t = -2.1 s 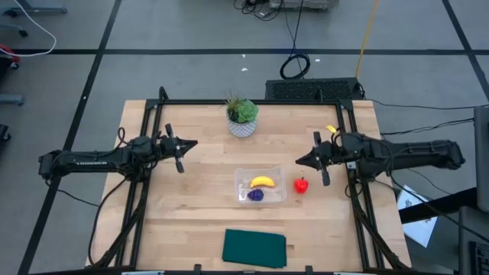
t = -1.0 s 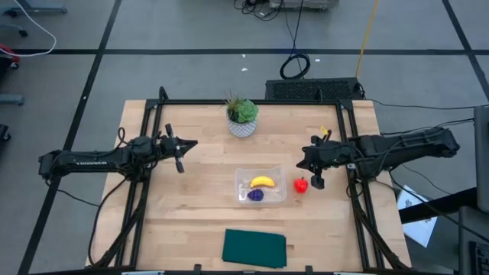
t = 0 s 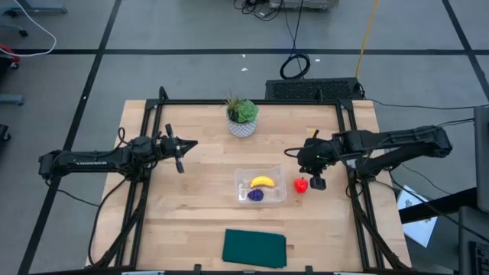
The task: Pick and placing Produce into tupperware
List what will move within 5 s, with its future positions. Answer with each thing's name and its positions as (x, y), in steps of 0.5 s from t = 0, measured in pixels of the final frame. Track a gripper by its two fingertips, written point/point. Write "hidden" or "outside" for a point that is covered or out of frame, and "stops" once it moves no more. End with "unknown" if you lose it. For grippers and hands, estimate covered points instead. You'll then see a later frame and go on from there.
robot's right gripper: (299, 171)/(299, 171) (299, 172)/(299, 172) (299, 172)/(299, 172) (306, 171)/(306, 171) (299, 173)/(299, 173) (304, 179)/(303, 179) (296, 185)/(295, 185) (296, 182)/(296, 182) (301, 184)/(294, 182) (304, 186)/(290, 181) (306, 184)/(291, 180)

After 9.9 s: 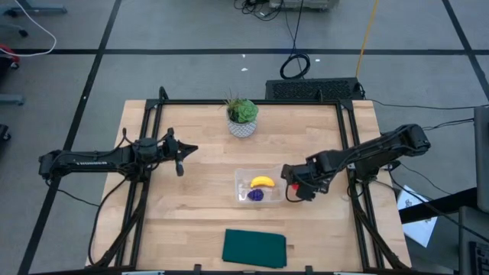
red apple: (298, 183) (297, 182) hidden (301, 181) (301, 180) (301, 180) (301, 179) (300, 178) (299, 178) (296, 175) (290, 174)
robot's right gripper: (301, 187)/(289, 182) (303, 187)/(292, 178) (301, 188)/(294, 176) (300, 189)/(294, 176) (301, 187)/(296, 175) (300, 187)/(295, 174) (299, 187)/(296, 174) (298, 185)/(296, 172) (297, 186)/(295, 173) (296, 184)/(294, 171) (285, 180)/(284, 166)

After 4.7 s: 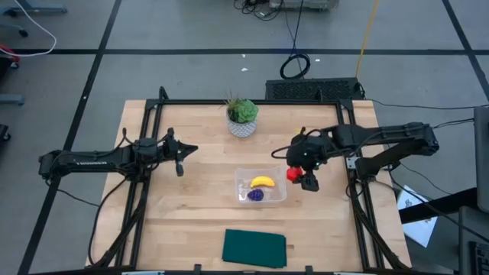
red apple: (294, 174) (287, 174) (279, 173) (274, 170) (270, 178) (271, 183) (272, 188) stops
robot's right gripper: (292, 181)/(291, 168) (282, 181)/(280, 167) (278, 180)/(276, 167) (272, 178)/(271, 164) (268, 185)/(266, 172) (271, 191)/(266, 179) (271, 193)/(264, 181) (267, 194)/(260, 182) (272, 196)/(264, 185) stops

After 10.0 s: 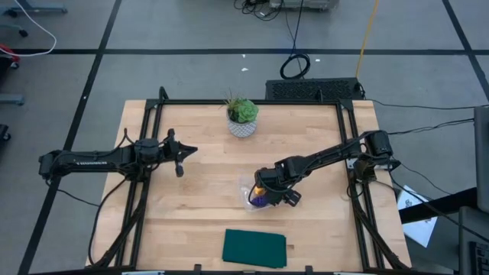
robot's right gripper: (275, 198)/(265, 190) (277, 200)/(266, 191) (278, 200)/(267, 191) (278, 199)/(268, 190) (278, 198)/(267, 188) (278, 198)/(266, 187) (278, 194)/(266, 183) (274, 193)/(263, 181) (272, 184)/(263, 171) (273, 181)/(266, 166) (274, 181)/(268, 168)

